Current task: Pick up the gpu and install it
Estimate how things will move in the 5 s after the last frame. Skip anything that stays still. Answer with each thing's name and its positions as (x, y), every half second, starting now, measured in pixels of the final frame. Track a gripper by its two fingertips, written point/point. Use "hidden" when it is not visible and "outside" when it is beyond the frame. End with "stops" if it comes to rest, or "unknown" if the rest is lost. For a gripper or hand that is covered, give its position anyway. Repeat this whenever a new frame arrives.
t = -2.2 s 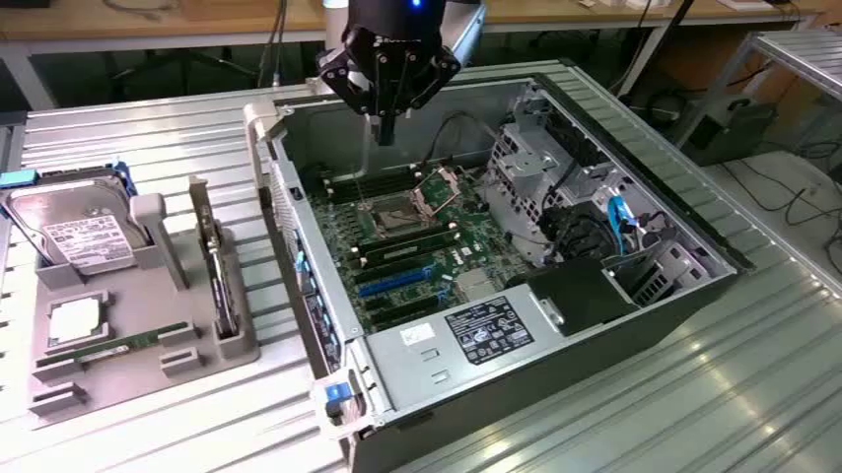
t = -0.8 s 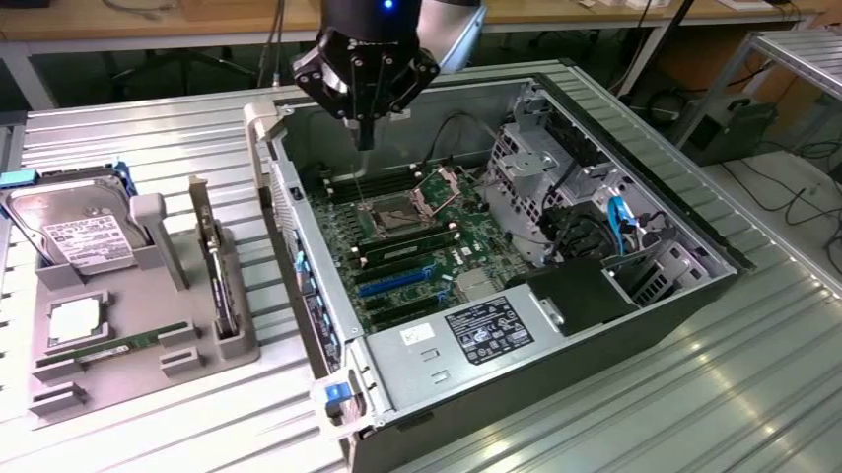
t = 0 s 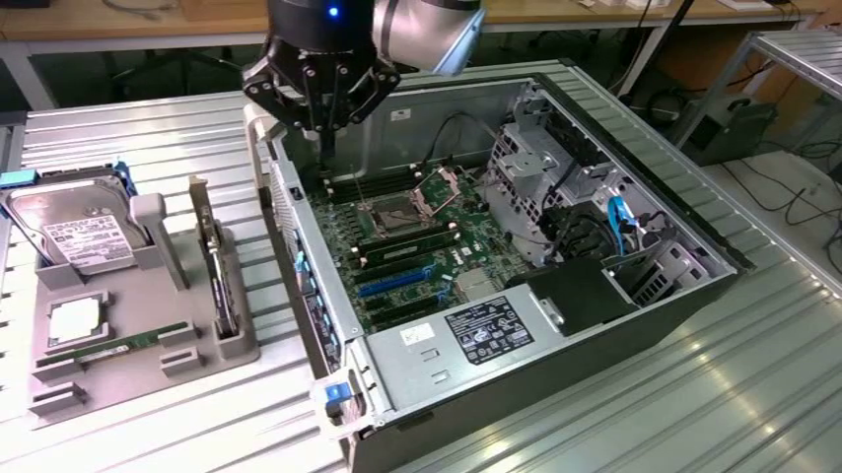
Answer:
gripper: (325, 156)/(324, 156) (290, 170)/(289, 171) (266, 182)/(265, 183) (240, 195)/(240, 195) (215, 208)/(214, 208) (204, 213)/(203, 214) (204, 213)/(203, 214) (204, 213)/(203, 214) (208, 213)/(200, 214) (219, 211)/(188, 216) (222, 214)/(184, 221)

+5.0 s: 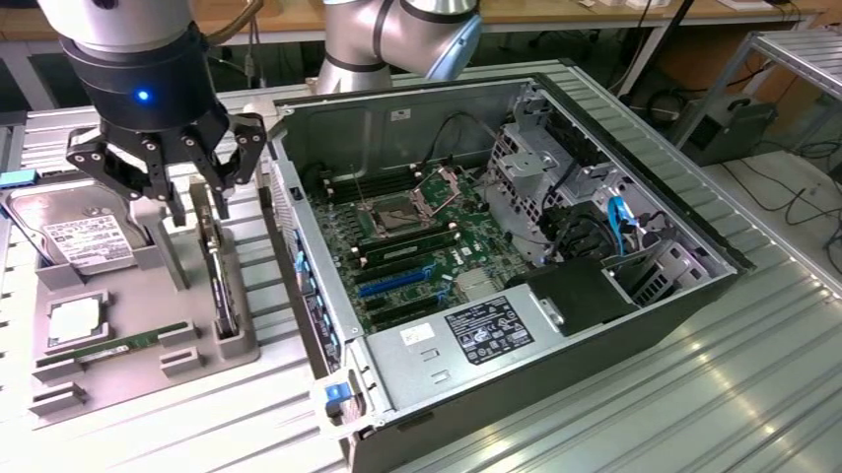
gripper: (222, 214)/(184, 221) (223, 226)/(186, 233) (222, 237)/(186, 244) (224, 244)/(188, 251) (226, 250)/(191, 257) (227, 254)/(192, 261) (228, 256)/(194, 263) (229, 258)/(195, 265) (230, 265)/(197, 272) (230, 271)/(199, 278) (231, 275)/(200, 282)

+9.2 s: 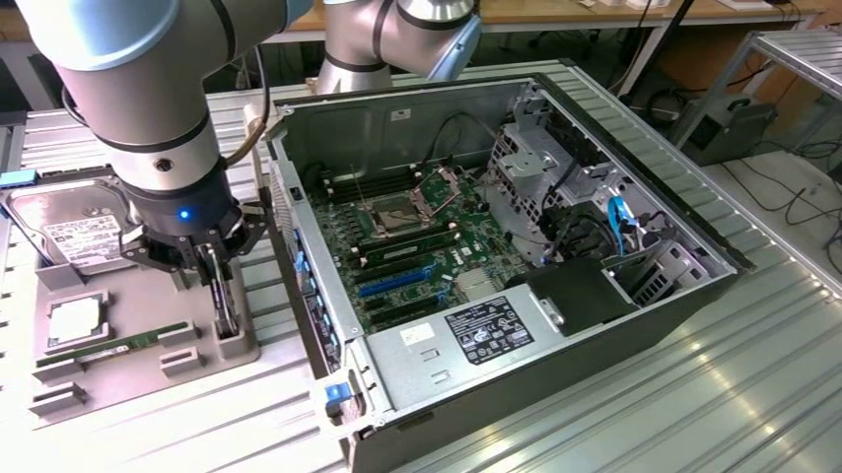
graphics card: (217, 269) (216, 266) (215, 263) (214, 259) (213, 256) (208, 239) (203, 222) (208, 205) (228, 188) (247, 171) (273, 161)
gripper: (225, 276)/(209, 280) (225, 276)/(209, 280) (225, 273)/(209, 277) (224, 268)/(208, 272) (221, 259)/(205, 263) (216, 243)/(199, 247) (212, 222)/(194, 226) (216, 196)/(196, 200) (227, 180)/(207, 185) (248, 162)/(227, 166) (280, 144)/(259, 148)

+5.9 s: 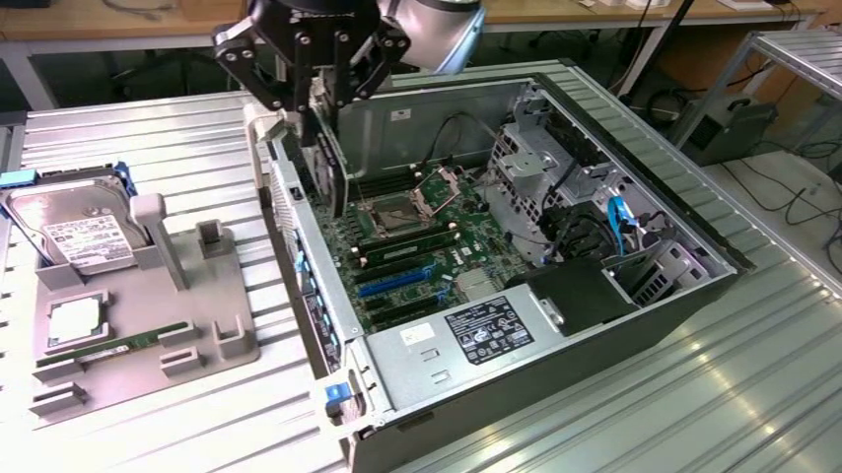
graphics card: (325, 152) (362, 150) (384, 149) (405, 148) (425, 148) (434, 149) (443, 150) stops
gripper: (329, 135)/(310, 139) (361, 132)/(342, 135) (386, 132)/(369, 135) (410, 135)/(394, 138) (432, 139)/(417, 142) (454, 144)/(440, 147) stops

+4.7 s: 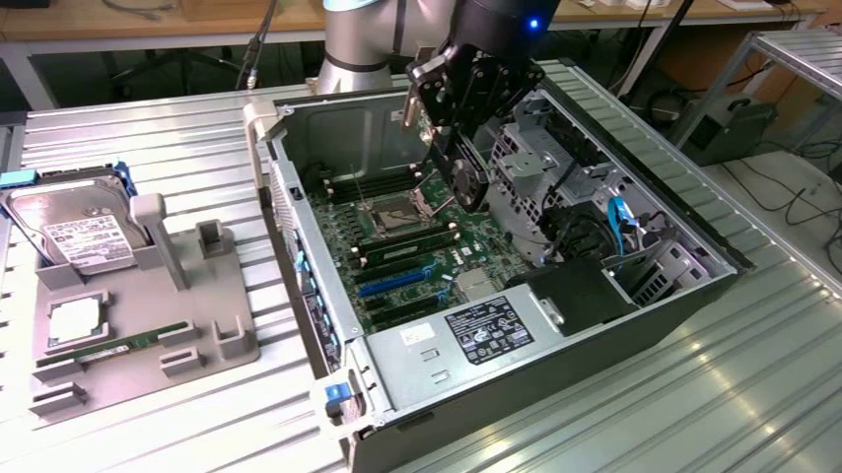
graphics card: (450, 151) (449, 151) (447, 151) (445, 151) (440, 153) (436, 155) (433, 156) (431, 160) (429, 164) (427, 168) (425, 171)
gripper: (460, 145)/(446, 148) (460, 145)/(446, 148) (458, 146)/(445, 149) (455, 147)/(443, 152) (453, 149)/(442, 155) (451, 150)/(442, 157) (449, 153)/(442, 161) (448, 155)/(442, 164) (446, 158)/(442, 168) (445, 162)/(442, 172) (443, 168)/(442, 178)

